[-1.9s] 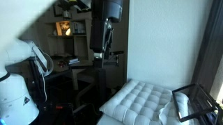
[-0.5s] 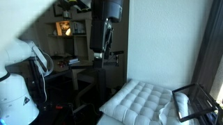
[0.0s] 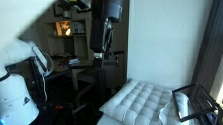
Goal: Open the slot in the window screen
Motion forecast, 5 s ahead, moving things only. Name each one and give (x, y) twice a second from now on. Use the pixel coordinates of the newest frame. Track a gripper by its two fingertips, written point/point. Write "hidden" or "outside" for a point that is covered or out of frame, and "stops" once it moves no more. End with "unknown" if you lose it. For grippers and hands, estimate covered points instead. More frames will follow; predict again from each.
gripper: (101, 67)/(106, 59) (101, 67)/(106, 59) (101, 73)/(105, 66) (95, 83)/(96, 78) (91, 82)/(92, 78) (91, 83)/(92, 78) (94, 78)/(94, 75) (105, 60)/(101, 60) (117, 50)/(116, 50) (130, 49)/(129, 49) (140, 53)/(138, 53)

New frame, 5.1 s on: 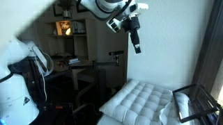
gripper: (139, 53)/(138, 53) (138, 53)/(137, 53) (150, 54)/(149, 54) (174, 53)/(172, 52) (192, 56)/(183, 50) (196, 59)/(185, 53) (198, 61)/(186, 54) (207, 74)/(191, 64) (212, 93)/(192, 78) (215, 101)/(189, 82) (205, 97)/(177, 76)

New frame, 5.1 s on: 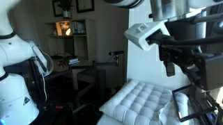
gripper: (201, 97)/(173, 76) (191, 99)/(166, 78) (191, 98)/(166, 78) (191, 98)/(166, 78) (191, 98)/(166, 78) (190, 99)/(165, 78) (188, 90)/(163, 75) (185, 83)/(160, 73) (186, 82)/(161, 72) (183, 79)/(160, 71) (200, 67)/(173, 64)

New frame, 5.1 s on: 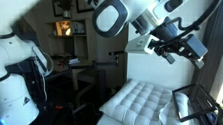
gripper: (201, 66)/(174, 63) (197, 60)/(173, 59) (197, 61)/(173, 60) (195, 62)/(172, 61) (183, 54)/(164, 55) (180, 55)/(162, 55) (179, 55)/(162, 56) (171, 60)/(156, 58) (150, 52)/(141, 50) (157, 55)/(147, 51) (162, 57)/(151, 53)

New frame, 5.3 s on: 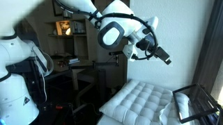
gripper: (169, 62)/(158, 57) (177, 70)/(165, 63) (173, 75)/(165, 66) (173, 77)/(167, 68) (172, 75)/(166, 66) (173, 77)/(166, 68) (180, 87)/(173, 75) (190, 99)/(184, 83) (197, 111)/(191, 91) outside/(203, 104) outside/(204, 107)

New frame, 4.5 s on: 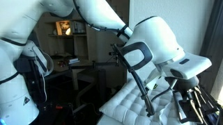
gripper: outside/(203, 105) outside/(204, 107) outside/(204, 107) outside/(203, 108) outside/(199, 114) outside/(200, 117) outside/(197, 115) outside/(196, 116) outside/(192, 115) outside/(188, 114) outside/(185, 112)

